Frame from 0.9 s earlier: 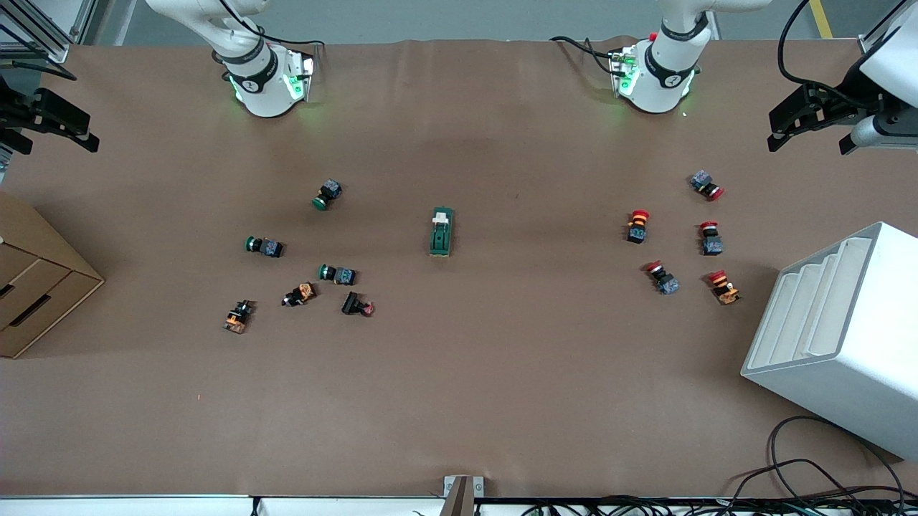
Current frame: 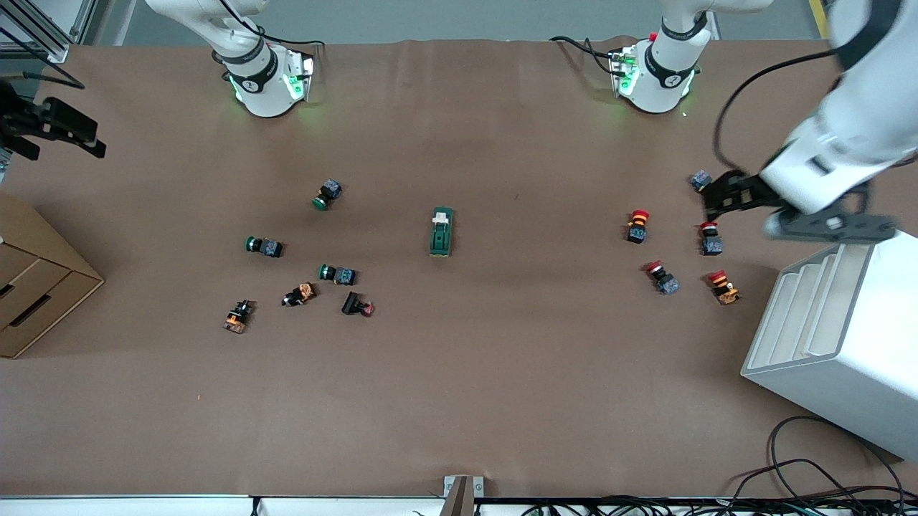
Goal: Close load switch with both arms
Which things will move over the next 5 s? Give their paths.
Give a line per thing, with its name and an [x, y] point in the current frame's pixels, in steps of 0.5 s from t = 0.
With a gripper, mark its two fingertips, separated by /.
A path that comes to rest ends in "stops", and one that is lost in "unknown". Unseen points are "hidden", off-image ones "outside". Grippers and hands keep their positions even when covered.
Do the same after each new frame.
robot's left gripper: [709, 218]/[770, 222] [558, 236]/[608, 226] [473, 226]/[517, 216] [437, 199]/[475, 189] [422, 193]/[457, 187] [425, 195]/[459, 194] [428, 207]/[462, 210] stops
robot's right gripper: [41, 156]/[103, 154] [74, 190]/[131, 189] [176, 197]/[224, 216] [277, 216]/[310, 249] [353, 226]/[376, 264] [406, 221]/[424, 256] [427, 205]/[444, 236] [436, 206]/[454, 234] [439, 211]/[457, 238] [440, 214]/[459, 241] [441, 227]/[459, 255]

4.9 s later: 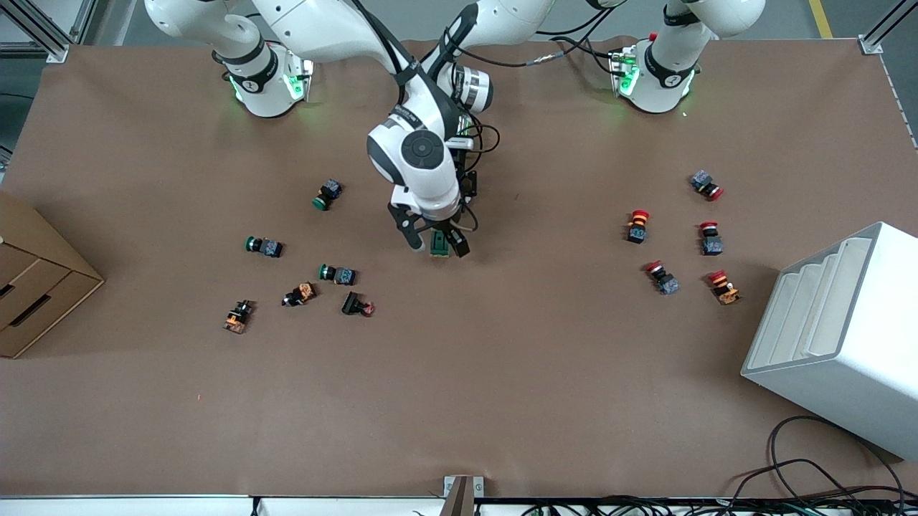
robot's left gripper: [429, 210]/[462, 212] [429, 209]/[462, 212] [432, 207]/[465, 209] [432, 207]/[465, 209] [432, 208]/[465, 209] [432, 206]/[465, 198] [411, 206]/[447, 193] [448, 220]/[495, 203] [535, 257]/[587, 236] [660, 261]/[717, 241] [745, 232]/[805, 218]
robot's right gripper: [441, 222]/[459, 251] [434, 242]/[453, 271] [435, 245]/[454, 273] [436, 250]/[455, 279] [392, 281]/[417, 310] [245, 291]/[287, 304] [107, 261]/[157, 263] [74, 256]/[129, 259] [70, 249]/[124, 253] [54, 217]/[112, 220] [33, 173]/[94, 176]

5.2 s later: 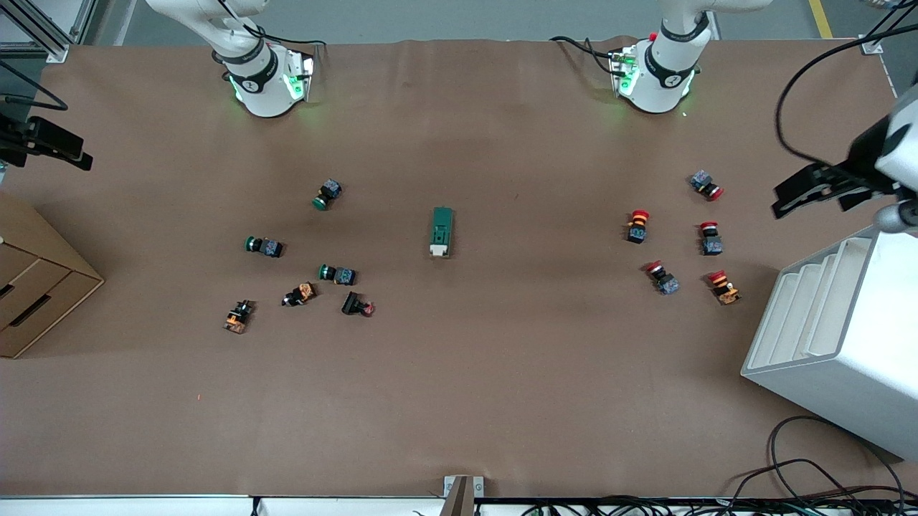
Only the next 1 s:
robot's left gripper: [780, 213]/[842, 205] [801, 165]/[865, 165] [767, 132]/[832, 136]
robot's right gripper: [27, 161]/[89, 164] [36, 150]/[97, 152] [43, 147]/[103, 149]

